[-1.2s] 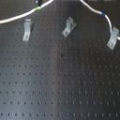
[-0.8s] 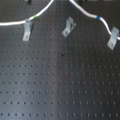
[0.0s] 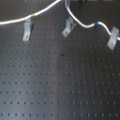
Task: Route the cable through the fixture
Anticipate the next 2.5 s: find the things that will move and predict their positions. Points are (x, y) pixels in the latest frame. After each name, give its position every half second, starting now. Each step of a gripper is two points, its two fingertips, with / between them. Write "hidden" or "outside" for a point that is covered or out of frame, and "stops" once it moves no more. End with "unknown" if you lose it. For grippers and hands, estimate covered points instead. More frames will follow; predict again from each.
white cable: (65, 12) (66, 13) (68, 14) (68, 14) (68, 15) (67, 15)
robot gripper: (66, 7)/(69, 7) (68, 10)/(70, 10) (69, 14)/(71, 14) (69, 15)/(71, 15) (68, 16)/(70, 16) (67, 17)/(70, 17)

